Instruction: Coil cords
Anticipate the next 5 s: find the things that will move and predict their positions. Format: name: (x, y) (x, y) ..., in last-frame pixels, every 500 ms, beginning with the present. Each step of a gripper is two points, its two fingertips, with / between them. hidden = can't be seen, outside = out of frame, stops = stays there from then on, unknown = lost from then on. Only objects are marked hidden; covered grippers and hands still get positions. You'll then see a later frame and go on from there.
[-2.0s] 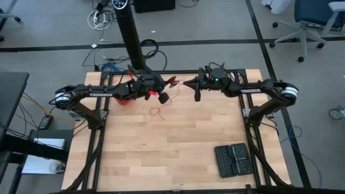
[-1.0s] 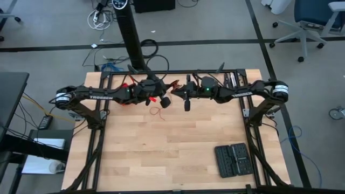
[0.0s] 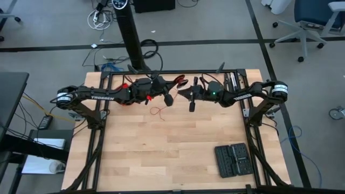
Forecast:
red wire spool: (181, 81) (181, 81) (181, 81) (181, 81) (178, 83) (174, 85) (176, 86) (181, 84) (186, 82) (188, 82) (190, 84)
thin red wire: (163, 106) (165, 106) (165, 106) (165, 106) (167, 105) (169, 105) (170, 105) (170, 107) stops
robot's left gripper: (177, 82)/(177, 82) (177, 82)/(177, 82) (177, 82)/(177, 82) (177, 82)/(177, 82) (177, 82)/(177, 82) (172, 87)/(172, 87) (168, 85)/(168, 85) (176, 87)/(176, 87) (182, 83)/(182, 83) (184, 82)/(184, 82) (185, 84)/(185, 84)
robot's right gripper: (178, 93)/(178, 92) (176, 99)/(176, 98) (175, 100)/(175, 96) (173, 101)/(173, 97) (174, 96)/(174, 96) (182, 87)/(182, 87) (179, 89)/(179, 89) (178, 91)/(178, 90) (179, 91)/(179, 89) (182, 94)/(182, 93) (184, 98)/(184, 97)

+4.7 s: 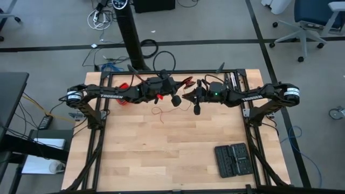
red wire spool: (189, 82) (191, 84) (192, 86) (192, 86) (191, 86) (190, 87) (187, 89) (182, 89) (183, 88) (186, 86) (186, 82)
robot's left gripper: (184, 83)/(184, 83) (187, 85)/(187, 85) (187, 85)/(187, 86) (187, 86)/(187, 86) (186, 86)/(186, 86) (186, 86)/(186, 86) (185, 90)/(185, 90) (176, 89)/(176, 89) (178, 89)/(178, 89) (181, 90)/(181, 90) (182, 85)/(182, 85)
robot's right gripper: (182, 97)/(182, 96) (187, 99)/(187, 98) (189, 100)/(189, 98) (189, 100)/(189, 98) (189, 100)/(189, 99) (189, 100)/(189, 99) (191, 94)/(191, 94) (191, 92)/(191, 92) (177, 99)/(177, 98) stops

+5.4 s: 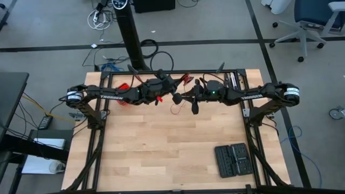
red wire spool: (187, 79) (188, 83) (181, 87) (176, 86) (174, 83) (174, 86) (175, 92) (176, 97) (177, 103) stops
thin red wire: (180, 103) (184, 103) (184, 105) (183, 105) (183, 104) (185, 104) (186, 104) (187, 106) (186, 109) stops
robot's left gripper: (182, 80)/(182, 80) (184, 81)/(184, 81) (178, 88)/(178, 88) (173, 86)/(173, 86) (171, 85)/(171, 85) (172, 87)/(172, 87) (171, 90)/(171, 90) (173, 96)/(173, 96) (173, 102)/(173, 102) stops
robot's right gripper: (180, 98)/(181, 96) (186, 98)/(186, 96) (181, 103)/(181, 101) (174, 99)/(174, 99) (174, 99)/(174, 99) (177, 97)/(177, 97) (180, 95)/(181, 93) (193, 98)/(193, 92) (185, 101)/(184, 94) (181, 100)/(180, 94) (178, 99)/(178, 98)

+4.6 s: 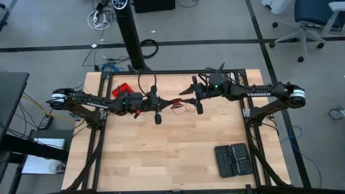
robot's left gripper: (173, 103)/(173, 103) (172, 101)/(172, 101) (167, 94)/(169, 100) (167, 95)/(169, 101) (169, 100)/(170, 106) (169, 97)/(170, 103) (172, 96)/(173, 103) (175, 96)/(176, 101) (175, 98)/(175, 99) stops
robot's right gripper: (181, 101)/(180, 95) (178, 99)/(178, 99) (180, 96)/(180, 96) (181, 99)/(181, 99) (180, 96)/(180, 96) (181, 95)/(181, 95) (182, 96)/(182, 96) (181, 96)/(181, 96) (187, 95)/(187, 92) (186, 112)/(186, 109) (188, 114)/(188, 112)

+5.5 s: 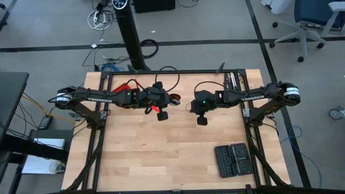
red wire spool: (175, 99) (172, 101) (173, 107) (176, 113) (179, 115) (182, 112) (183, 107) (185, 102) (185, 100) (184, 99) (179, 98)
thin red wire: (187, 107) (189, 107) (188, 106) (181, 105) (178, 109) (177, 111) (179, 110) (181, 108) (182, 108) (182, 110) (185, 113)
robot's left gripper: (173, 100)/(173, 100) (171, 102)/(172, 102) (171, 107)/(171, 108) (174, 113)/(174, 114) (177, 116)/(177, 116) (179, 112)/(179, 112) (181, 108)/(181, 108) (182, 103)/(182, 103) (183, 101)/(183, 101) (183, 100)/(183, 101) (176, 99)/(176, 99)
robot's right gripper: (190, 112)/(190, 112) (193, 109)/(193, 109) (184, 99)/(184, 99) (178, 103)/(178, 103) (173, 108)/(173, 108) (179, 111)/(179, 110) (185, 105)/(184, 104) (186, 102)/(186, 100) (179, 103)/(179, 99) (178, 104)/(178, 104) (183, 110)/(183, 109)

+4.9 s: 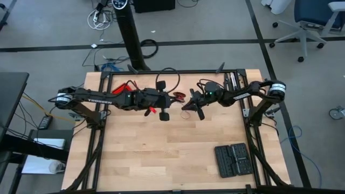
red wire spool: (180, 97) (175, 103) (177, 111) (179, 114) (182, 112) (184, 105) (184, 104) (184, 103) (182, 100) (178, 101) (176, 105)
thin red wire: (185, 113) (186, 110) (185, 107) (177, 108) (178, 109) (182, 108) (182, 108) (182, 108) (182, 107) stops
robot's left gripper: (178, 98)/(178, 98) (173, 103)/(173, 104) (175, 110)/(175, 111) (177, 114)/(176, 115) (179, 113)/(179, 113) (181, 106)/(181, 106) (181, 106)/(181, 106) (181, 104)/(181, 105) (181, 100)/(181, 101) (175, 99)/(175, 100) (175, 105)/(176, 105)
robot's right gripper: (182, 109)/(181, 109) (185, 107)/(185, 107) (184, 101)/(184, 101) (174, 103)/(174, 103) (176, 105)/(175, 104) (179, 109)/(179, 107) (181, 109)/(181, 107) (182, 108)/(182, 107) (182, 108)/(182, 108) (186, 107)/(186, 107) (187, 107)/(187, 107)

